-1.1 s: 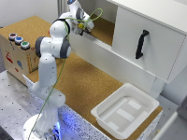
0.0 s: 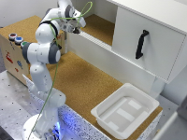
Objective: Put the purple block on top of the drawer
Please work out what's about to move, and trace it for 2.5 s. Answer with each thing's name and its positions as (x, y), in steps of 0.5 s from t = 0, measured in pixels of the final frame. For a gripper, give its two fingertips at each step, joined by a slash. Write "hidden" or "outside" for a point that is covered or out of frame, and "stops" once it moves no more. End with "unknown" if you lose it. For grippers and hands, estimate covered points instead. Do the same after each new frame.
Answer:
gripper: (79, 28)/(76, 27) (72, 32)/(69, 31) (57, 32)/(53, 32) (44, 32)/(40, 32) (40, 34)/(36, 35) (39, 35)/(36, 36)

